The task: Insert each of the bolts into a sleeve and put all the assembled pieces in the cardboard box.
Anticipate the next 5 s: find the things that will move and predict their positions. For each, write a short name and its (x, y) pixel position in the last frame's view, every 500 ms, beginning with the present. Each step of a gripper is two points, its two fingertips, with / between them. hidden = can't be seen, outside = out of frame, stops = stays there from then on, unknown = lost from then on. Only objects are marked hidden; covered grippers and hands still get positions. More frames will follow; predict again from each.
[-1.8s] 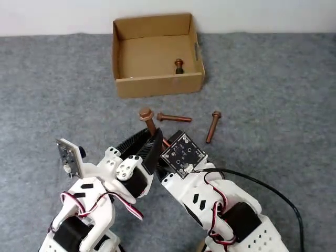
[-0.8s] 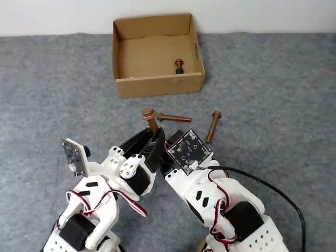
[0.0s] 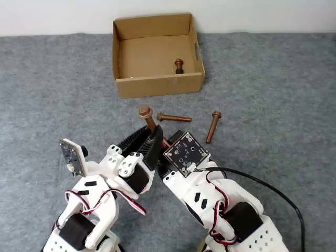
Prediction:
copper bolt: (152, 126) (152, 129) (159, 142) (160, 148) (160, 151) (160, 152) (163, 152) (182, 144) (216, 118) (213, 59) (194, 49)
black sleeve: (163, 154) (163, 154) (163, 155) (162, 155) (163, 155) (162, 156) (164, 155) (182, 146) (216, 120) (213, 61) hidden
left gripper: (148, 127)/(159, 126) (149, 130)/(159, 130) (157, 144)/(167, 147) (155, 146)/(166, 153) (154, 145)/(169, 157) (153, 147)/(168, 160) (150, 149)/(166, 161) (133, 146)/(145, 154) (107, 151)/(112, 153) (108, 162)/(112, 165) (108, 162)/(112, 165)
right gripper: (158, 158)/(168, 149) (158, 158)/(168, 149) (158, 159)/(169, 150) (158, 159)/(168, 150) (158, 159)/(169, 150) (157, 160)/(168, 150) (159, 159)/(170, 150) (176, 147)/(188, 141) (208, 120)/(223, 119) (207, 61)/(220, 60) (190, 52)/(200, 50)

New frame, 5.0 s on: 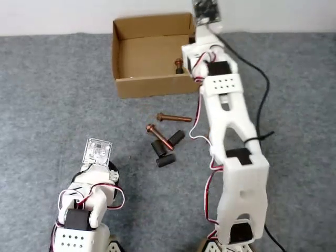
copper bolt: (194, 49) hidden hidden hidden hidden hidden (192, 69) (192, 69) (192, 69) hidden (192, 69)
black sleeve: (176, 138) (176, 138) (176, 138) (176, 138) (176, 138) (176, 138) (176, 138) (174, 139) (173, 137) (184, 138) (224, 151)
left gripper: (108, 162)/(112, 165) (107, 162)/(112, 165) (107, 162)/(111, 165) (99, 157)/(104, 160) (99, 157)/(104, 160) (99, 156)/(103, 159) (99, 156)/(103, 159) (99, 156)/(103, 159) (99, 156)/(103, 159) (99, 156)/(103, 159) (98, 154)/(104, 156)
right gripper: (190, 52)/(200, 50) (188, 59)/(198, 58) (186, 67)/(196, 65) (183, 65)/(197, 63) (176, 79)/(192, 77) (169, 118)/(185, 118) (165, 135)/(183, 136) (168, 138)/(180, 139) (167, 137)/(177, 138) (178, 137)/(189, 138) (219, 148)/(229, 153)

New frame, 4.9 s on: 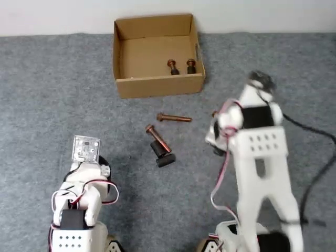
copper bolt: (158, 139) (158, 139) (158, 139) (158, 139) (158, 139) (159, 139) (160, 138) (157, 116) (153, 92) (140, 108) (127, 123)
black sleeve: (220, 149) (241, 161) (262, 174) (264, 174) (264, 174) (264, 174) (264, 174) (264, 174) (250, 170) (228, 169) (206, 168)
left gripper: (98, 156)/(102, 159) (101, 144)/(112, 145) (104, 131)/(121, 132) (129, 134)/(149, 131) (142, 134)/(160, 132) (148, 136)/(163, 135) (155, 133)/(162, 132) (153, 109)/(160, 108) (148, 84)/(156, 83) (135, 101)/(146, 100) (123, 118)/(135, 118)
right gripper: (215, 146)/(225, 150) (235, 158)/(245, 164) (255, 170)/(266, 178) (256, 169)/(268, 179) (257, 169)/(269, 179) (257, 169)/(269, 179) (257, 169)/(269, 179) (257, 169)/(269, 179) (243, 166)/(255, 175) (221, 168)/(234, 171) (199, 169)/(213, 168)

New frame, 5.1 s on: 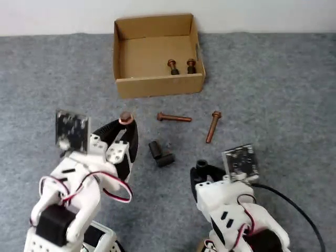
copper bolt: (125, 126) (141, 138) (155, 148) (160, 151) (167, 160) (175, 159) (202, 140) (216, 102) (198, 54) (168, 53) (162, 66)
black sleeve: (202, 168) (184, 165) (169, 162) (169, 161) (169, 162) (175, 159) (202, 142) (218, 132) hidden hidden hidden
left gripper: (120, 121)/(133, 121) (133, 130)/(145, 130) (144, 137)/(156, 139) (151, 144)/(164, 148) (156, 153)/(174, 166) (145, 146)/(167, 158) (121, 146)/(132, 153) (106, 149)/(111, 151) (107, 152)/(111, 155) stops
right gripper: (194, 170)/(208, 167) (176, 168)/(189, 161) (162, 166)/(174, 155) (162, 165)/(173, 153) (162, 165)/(174, 153) (168, 162)/(180, 151) (195, 142)/(209, 138) (208, 104)/(223, 103) (192, 57)/(205, 55) (164, 57)/(175, 54) (159, 72)/(169, 69)

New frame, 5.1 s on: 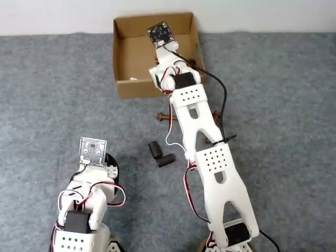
black sleeve: (155, 150) (155, 150) (155, 150) (155, 150) (155, 150) (155, 150) (155, 151) (154, 141) (178, 138) hidden (253, 170)
left gripper: (107, 154)/(111, 156) (102, 154)/(107, 156) (96, 153)/(100, 155) (93, 152)/(98, 155) (92, 152)/(97, 155) (92, 152)/(97, 155) (92, 152)/(97, 155) (93, 153)/(98, 155) (93, 153)/(98, 155) (101, 153)/(105, 156) (112, 145)/(117, 147)
right gripper: (160, 74)/(170, 71) (159, 75)/(172, 70) (158, 78)/(172, 73) (149, 90)/(165, 86) (145, 140)/(161, 137) (148, 152)/(162, 149) (150, 152)/(161, 150) (148, 141)/(160, 140) (172, 136)/(184, 137) (216, 146)/(227, 151) (239, 159)/(251, 167)

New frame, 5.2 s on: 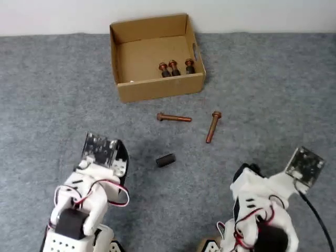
left gripper: (116, 140)/(121, 142) (135, 121)/(151, 124) (175, 117)/(192, 122) (199, 117)/(214, 123) (206, 122)/(220, 127) (209, 125)/(220, 130) (209, 124)/(218, 129) (207, 122)/(217, 127) (205, 120)/(217, 125) (183, 120)/(195, 124) (162, 120)/(174, 122)

